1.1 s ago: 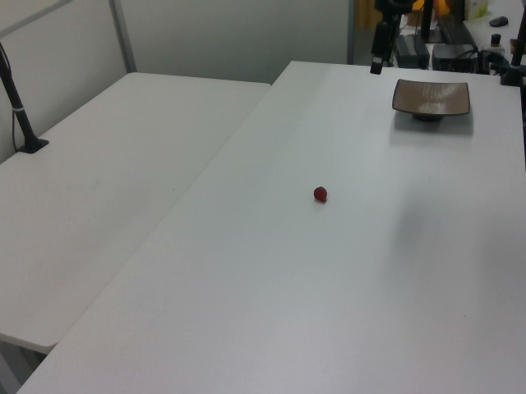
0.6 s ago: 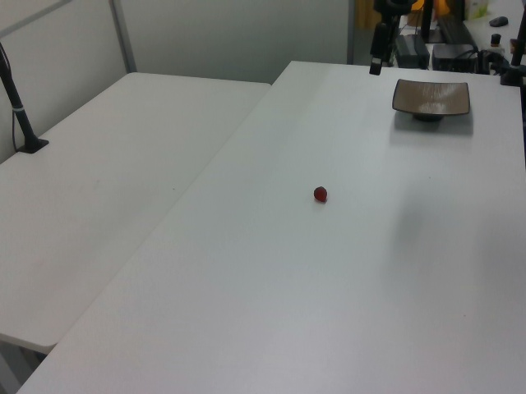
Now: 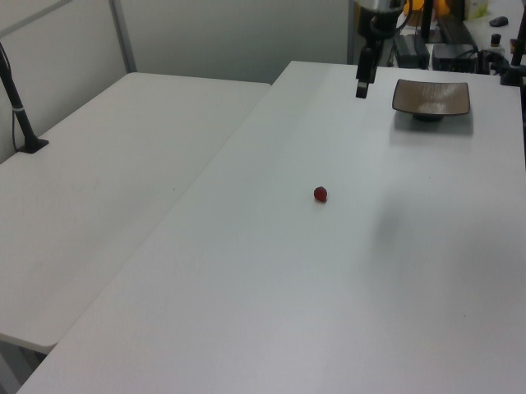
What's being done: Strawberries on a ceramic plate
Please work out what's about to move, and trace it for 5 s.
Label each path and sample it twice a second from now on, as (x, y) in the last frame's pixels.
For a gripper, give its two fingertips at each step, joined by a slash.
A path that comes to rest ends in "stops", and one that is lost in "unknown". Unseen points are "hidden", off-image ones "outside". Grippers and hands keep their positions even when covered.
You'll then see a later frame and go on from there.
red strawberry: (321, 195) (321, 195) (321, 195) (321, 195) (321, 195) (321, 195) (321, 195) (320, 194) (320, 193) (320, 170) (342, 121)
gripper: (369, 84)/(361, 97) (343, 94)/(334, 108) (328, 110)/(318, 125) (318, 140)/(311, 157) (314, 153)/(308, 173) (320, 162)/(316, 183) (320, 175)/(318, 196) (323, 184)/(321, 204) (322, 192)/(322, 200) (323, 171)/(322, 179) (345, 122)/(343, 129)

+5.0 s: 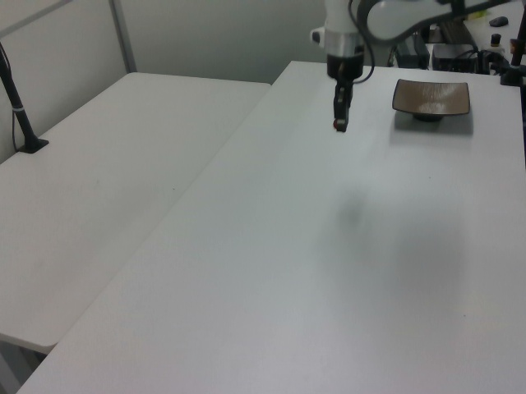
red strawberry: (339, 124) (375, 82) (404, 57) (416, 56) (416, 66) (416, 82) (426, 95) (431, 100) (437, 107) stops
gripper: (343, 125)/(341, 132) (382, 81)/(380, 86) (407, 55)/(407, 59) (423, 55)/(425, 59) (420, 66)/(421, 70) (420, 82)/(421, 87) (429, 95)/(430, 101) (430, 90)/(433, 103) (421, 58)/(419, 76) (418, 38)/(412, 54) (408, 41)/(403, 56)

